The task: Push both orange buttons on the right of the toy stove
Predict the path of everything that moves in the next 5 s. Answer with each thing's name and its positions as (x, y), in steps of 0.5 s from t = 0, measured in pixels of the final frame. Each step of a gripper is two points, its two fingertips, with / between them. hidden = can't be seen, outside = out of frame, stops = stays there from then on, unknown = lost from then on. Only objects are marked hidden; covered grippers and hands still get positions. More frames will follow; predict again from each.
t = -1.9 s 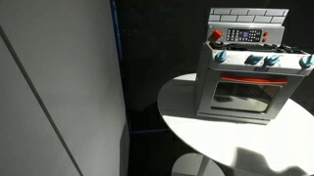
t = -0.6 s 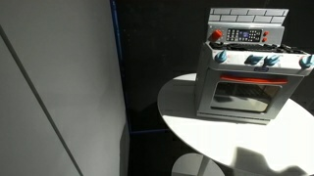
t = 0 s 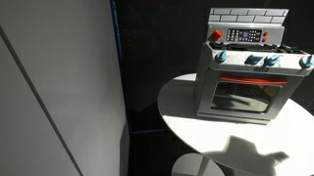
black robot gripper: outside outside outside outside (302, 37)/(312, 39) (302, 37)/(312, 39) (299, 36)/(312, 38) (290, 33)/(312, 34) (282, 31)/(307, 32) (278, 33)/(303, 34) (275, 33)/(300, 35)

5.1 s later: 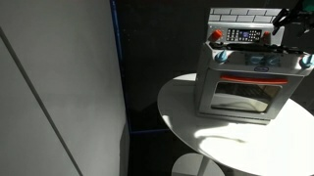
black robot gripper: (274, 33)/(299, 35) (272, 34)/(297, 36) (271, 35)/(296, 37) (269, 35)/(294, 37) (268, 36)/(292, 38) (267, 36)/(291, 38) (266, 35)/(291, 38) (266, 35)/(291, 38) (268, 36)/(293, 38) (270, 36)/(295, 38) (271, 36)/(297, 38)

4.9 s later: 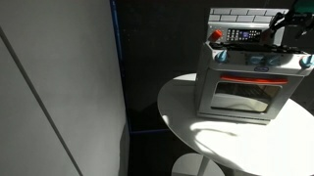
black robot gripper: (271, 36)/(297, 38) (271, 37)/(296, 39) (270, 39)/(295, 40) (269, 40)/(294, 42) (269, 40)/(294, 42) (268, 40)/(293, 42) (267, 40)/(292, 41) (266, 40)/(292, 41) (266, 40)/(291, 41) (266, 39)/(291, 41) (270, 38)/(296, 40)

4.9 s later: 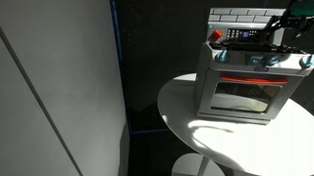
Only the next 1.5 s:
black robot gripper: (267, 39)/(293, 41) (277, 36)/(303, 37) (300, 27)/(312, 29) outside

